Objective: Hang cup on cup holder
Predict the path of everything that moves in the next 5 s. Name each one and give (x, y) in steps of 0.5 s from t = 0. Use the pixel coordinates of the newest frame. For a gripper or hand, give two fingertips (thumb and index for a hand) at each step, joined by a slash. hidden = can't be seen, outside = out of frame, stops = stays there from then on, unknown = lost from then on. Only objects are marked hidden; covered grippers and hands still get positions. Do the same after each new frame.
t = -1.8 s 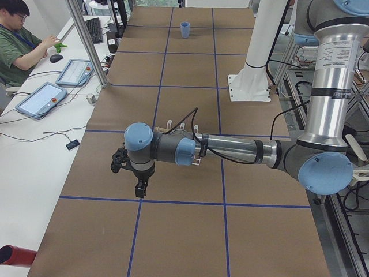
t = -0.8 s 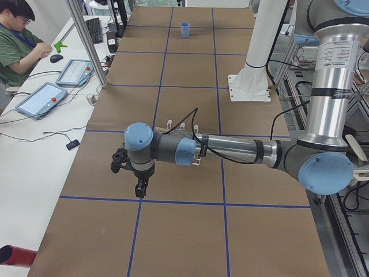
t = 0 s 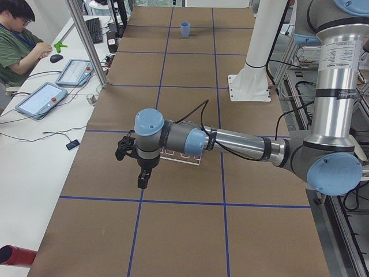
light blue cup: (185, 29) (185, 29) (185, 29) (185, 29) (185, 29) (184, 29) (183, 28) (181, 25) (179, 21) (177, 16) (180, 12)
robot's left gripper: (144, 186)/(151, 167) (147, 185)/(154, 166) (147, 187)/(154, 168) (147, 188)/(155, 169) (147, 187)/(154, 168) (146, 186)/(154, 167) (146, 186)/(153, 167) (143, 176)/(150, 157) (133, 158)/(141, 140) (131, 136)/(139, 118) (144, 112)/(150, 93)
robot's right gripper: (175, 6)/(176, 1) (178, 13)/(177, 9) (181, 18)/(179, 15) (183, 23)/(181, 19) (185, 25)/(182, 22) (184, 26)/(183, 25) (183, 25)/(183, 25) (182, 22)/(181, 22) (176, 18)/(176, 18) (176, 13)/(176, 13) (179, 9)/(179, 10)

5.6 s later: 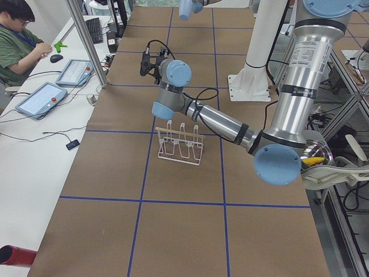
light blue cup: (185, 10) (192, 11) (198, 11) (201, 12) (201, 12) stops
robot's left gripper: (156, 75)/(160, 55) (170, 49)/(171, 31) (185, 34)/(184, 17) (190, 31)/(188, 15) (195, 29)/(193, 13) (197, 28)/(195, 13) (199, 28)/(197, 12) (201, 27)/(198, 12) (201, 27)/(199, 12) stops
robot's right gripper: (185, 11)/(185, 11) (191, 12)/(191, 12) (199, 16)/(198, 17) (200, 17)/(200, 17) (200, 18)/(200, 18) (199, 18)/(199, 19) (200, 20)/(200, 20) stops

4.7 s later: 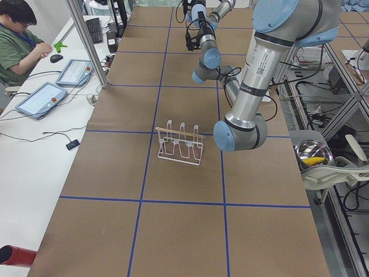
light blue cup: (199, 14) (200, 14) (198, 16) (191, 22) (185, 27) (173, 38) (161, 53) (162, 70) (162, 86) (165, 97) (168, 106)
hand on the left: (46, 53)/(43, 57) (44, 51)/(45, 51) (44, 50)/(47, 48) stops
hand on the right: (50, 50)/(52, 49) (47, 51)/(49, 52) (46, 51)/(46, 54) stops
robot's left gripper: (201, 26)/(200, 12) (203, 24)/(201, 13) (205, 25)/(204, 13) (204, 28)/(203, 16) (191, 33)/(190, 21) (176, 43)/(175, 31) (163, 57)/(163, 44) (158, 72)/(159, 62) (163, 88)/(165, 79) (169, 98)/(172, 90) (170, 106)/(173, 98)
robot's right gripper: (198, 20)/(198, 21) (199, 19)/(199, 24) (200, 13)/(200, 28) (196, 11)/(196, 27) (181, 6)/(180, 19) (163, 9)/(163, 15) (160, 12)/(161, 11) (168, 14)/(167, 10) (175, 13)/(173, 8) stops

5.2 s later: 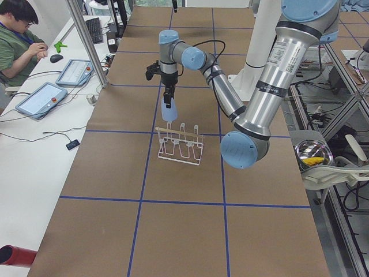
light blue cup: (169, 110) (168, 113) (167, 117) (169, 123) (170, 128) stops
robot's left gripper: (169, 108)/(172, 100) (168, 112)/(171, 104) (166, 116)/(169, 108) (166, 122)/(169, 114) (167, 121)/(171, 110) (155, 128)/(163, 116) (141, 172)/(148, 154) (145, 204)/(151, 183) (146, 209)/(152, 188) stops
robot's right gripper: (176, 13)/(174, 7) (175, 13)/(174, 7) (175, 13)/(174, 7) (175, 13)/(174, 7) (175, 13)/(174, 7) (176, 12)/(174, 7) (177, 8)/(176, 3) (179, 5)/(179, 0) stops

